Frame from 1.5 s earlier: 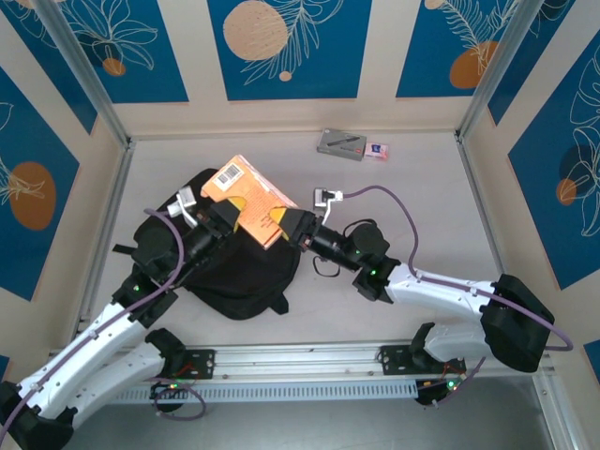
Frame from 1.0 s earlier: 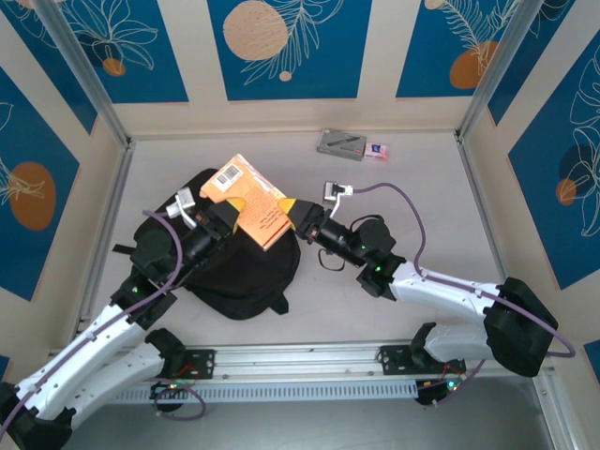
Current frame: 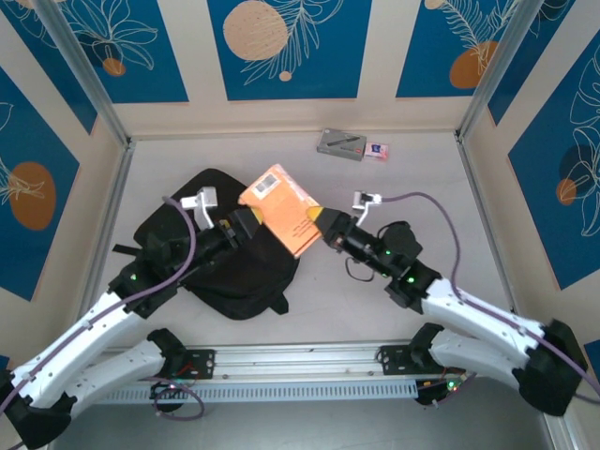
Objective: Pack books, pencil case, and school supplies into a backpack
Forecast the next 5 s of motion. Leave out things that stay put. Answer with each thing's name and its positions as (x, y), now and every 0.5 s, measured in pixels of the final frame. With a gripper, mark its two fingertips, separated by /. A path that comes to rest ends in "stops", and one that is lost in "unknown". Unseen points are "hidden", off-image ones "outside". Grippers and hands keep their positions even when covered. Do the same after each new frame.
orange book: (283, 211) (310, 224) (338, 236) (343, 240) (343, 242) (342, 243) (342, 243) (340, 244) (327, 248) (299, 260) (292, 261)
left gripper: (258, 209)/(262, 221) (270, 241)/(268, 254) (283, 272)/(274, 287) (284, 274)/(275, 290) (283, 269)/(274, 287) (284, 268)/(274, 286) (283, 267)/(274, 284) (281, 266)/(277, 274) (260, 250)/(258, 256) stops
right gripper: (307, 211)/(309, 217) (331, 223)/(334, 229) (356, 236)/(358, 240) (361, 239)/(363, 244) (361, 241)/(363, 245) (360, 241)/(362, 246) (360, 241)/(362, 246) (359, 242)/(360, 247) (346, 243)/(348, 247) (315, 250)/(317, 254) (308, 250)/(310, 254)

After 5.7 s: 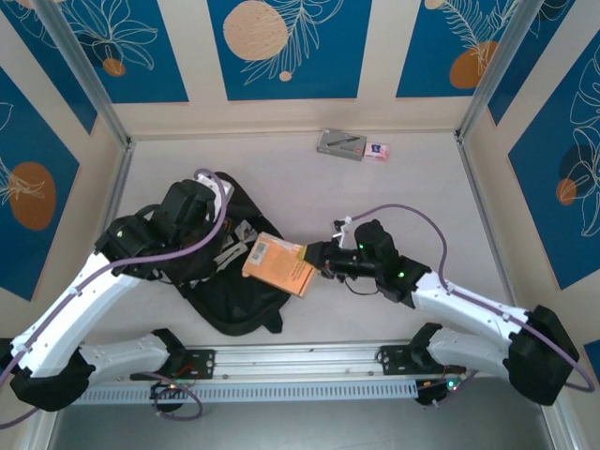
orange book: (280, 265) (242, 250) hidden hidden hidden hidden hidden hidden hidden hidden hidden
black backpack: (216, 252) (224, 253) (231, 246) (241, 243) (249, 245) stops
left gripper: (228, 225)/(226, 232) (238, 208)/(237, 214) (241, 196)/(241, 203) (238, 191)/(238, 198) (268, 212)/(267, 219) (291, 234)/(289, 241) (281, 242)/(279, 249) (270, 242)/(268, 249) stops
right gripper: (297, 252)/(299, 257) (257, 236)/(258, 241) (230, 223)/(231, 229) (238, 218)/(249, 240) (290, 217)/(311, 234) (323, 213)/(344, 228) (339, 172)/(356, 184) (348, 149)/(364, 160) (351, 154)/(368, 165) (353, 158)/(372, 170) (365, 151)/(382, 165)

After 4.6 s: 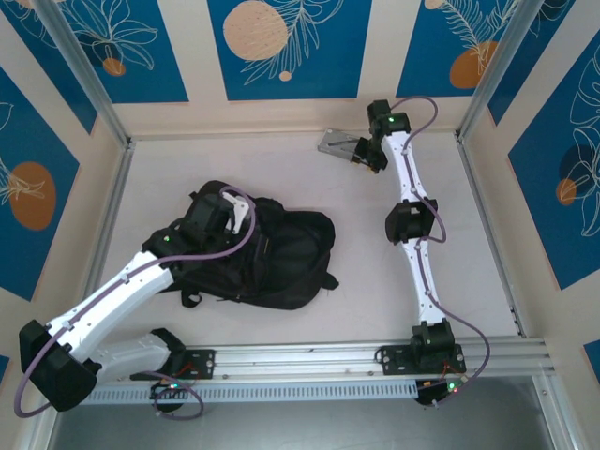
small pink box: hidden hidden (378, 152) (370, 157) (358, 165) (350, 170) (345, 173) (354, 165) (372, 159) (364, 251) (354, 276)
gray pen case: (342, 145) (343, 145) (343, 145) (339, 145) (333, 145) stops
left gripper: (266, 243)/(265, 249) (270, 244)/(269, 251) (274, 246)/(272, 253) (275, 246)/(274, 253) (274, 244)/(273, 252) (272, 244)/(271, 251) (269, 242)/(268, 248) (261, 236)/(261, 243) (261, 231)/(261, 238) (260, 227)/(260, 234) (260, 225)/(260, 232)
right gripper: (353, 159)/(373, 171) (368, 149)/(384, 163) (382, 138)/(396, 156) (375, 142)/(389, 158) (356, 155)/(373, 166) (344, 163)/(363, 171) (336, 169)/(355, 174) (349, 161)/(360, 164) (361, 146)/(371, 149) (336, 205)/(346, 207) (330, 249)/(353, 250)

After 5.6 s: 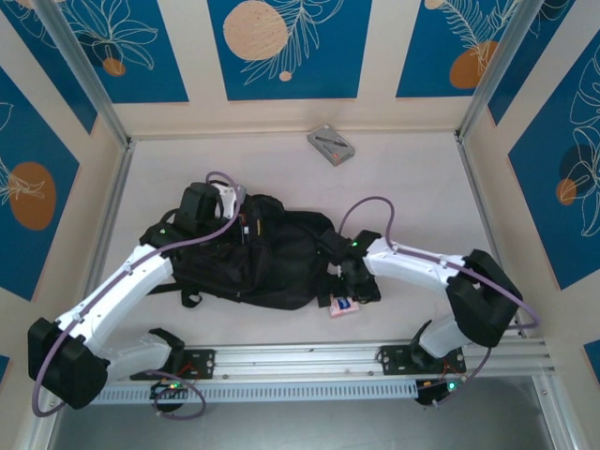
small pink box: (343, 306) (347, 297) (333, 287) (315, 277) (297, 267) stops
right gripper: (324, 303)/(361, 302) (335, 300)/(355, 300) (336, 257)/(352, 259) (334, 204)/(350, 208) (331, 150)/(347, 157) (325, 143)/(342, 150) (311, 152)/(328, 157) (310, 155)/(327, 159) (320, 155)/(339, 160) (329, 157)/(349, 160) (325, 160)/(351, 162)

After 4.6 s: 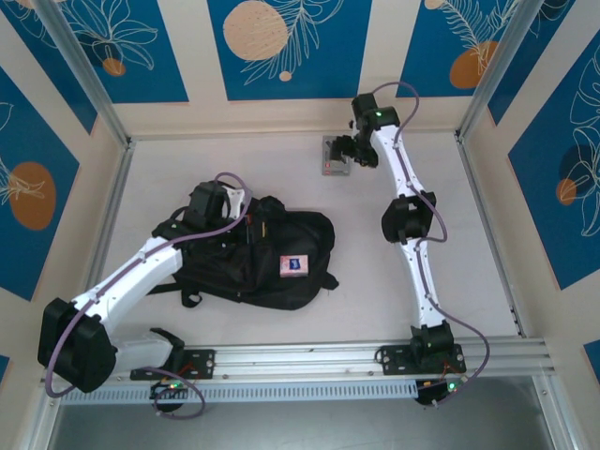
gray pen case: (336, 156) (336, 156) (336, 156) (337, 156) (339, 153) (330, 135) (306, 198) (286, 253) (277, 262) (272, 269) hidden
left gripper: (264, 226)/(264, 233) (264, 226)/(264, 233) (263, 226)/(263, 233) (263, 226)/(263, 233) (262, 225)/(262, 233) (256, 221)/(256, 229) (249, 210)/(250, 217) (246, 202)/(247, 209) (250, 203)/(251, 210) (256, 206)/(257, 214) (240, 216)/(241, 224)
right gripper: (331, 157)/(351, 160) (323, 160)/(351, 162) (321, 163)/(351, 164) (322, 165)/(351, 166) (324, 163)/(353, 165) (321, 157)/(345, 149) (306, 223)/(324, 209) (296, 270)/(309, 253) (294, 264)/(309, 247) (307, 256)/(321, 247) (277, 286)/(288, 286)

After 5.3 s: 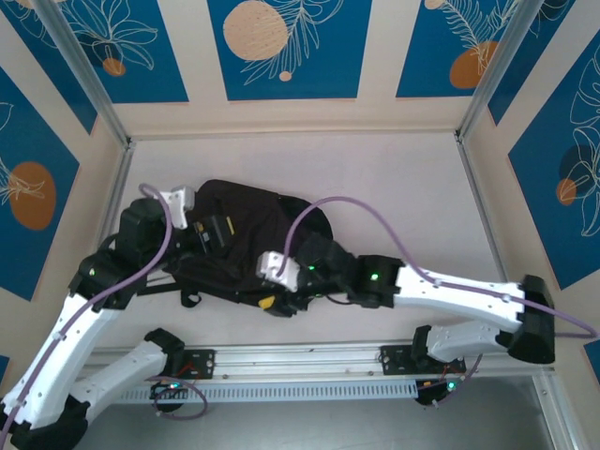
left gripper: (230, 222)/(232, 230) (202, 252)/(204, 259) (202, 253)/(205, 259) (191, 251)/(195, 258) (177, 249)/(181, 256) (170, 248)/(174, 254) (167, 247)/(172, 253) (167, 247)/(172, 253) (194, 256)/(197, 262) (209, 264)/(211, 269) (210, 265)/(212, 271)
right gripper: (260, 304)/(268, 309) (231, 315)/(235, 321) (223, 306)/(227, 311) (215, 304)/(217, 308) (209, 303)/(212, 308) (206, 301)/(209, 306) (204, 298)/(208, 304) (202, 293)/(210, 303) (224, 293)/(235, 305) (238, 291)/(253, 305) (251, 292)/(266, 306)

